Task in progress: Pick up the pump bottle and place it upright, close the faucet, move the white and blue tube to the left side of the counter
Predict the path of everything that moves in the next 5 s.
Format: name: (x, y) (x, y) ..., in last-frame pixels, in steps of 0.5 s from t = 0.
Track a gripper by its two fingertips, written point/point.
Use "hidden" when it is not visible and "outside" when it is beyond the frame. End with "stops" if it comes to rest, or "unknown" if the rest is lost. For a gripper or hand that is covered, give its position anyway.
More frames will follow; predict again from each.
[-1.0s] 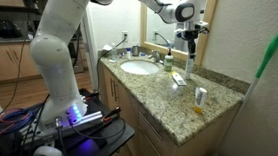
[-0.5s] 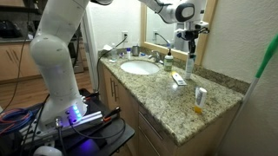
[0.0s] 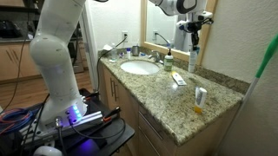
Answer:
white and blue tube: (193, 60) (185, 41) (176, 26) (158, 28) (151, 31) (133, 39) (129, 41) (124, 45) (122, 48) (122, 51) (123, 50)
gripper: (195, 50)/(195, 50) (185, 17)/(185, 17) (180, 17)/(179, 17) (157, 20)/(157, 20) (152, 23)/(152, 23) (134, 30)/(134, 30) (130, 32)/(129, 32) (126, 37)/(125, 37) (124, 40)/(123, 40) (122, 44)/(121, 43) (123, 43)/(123, 43)

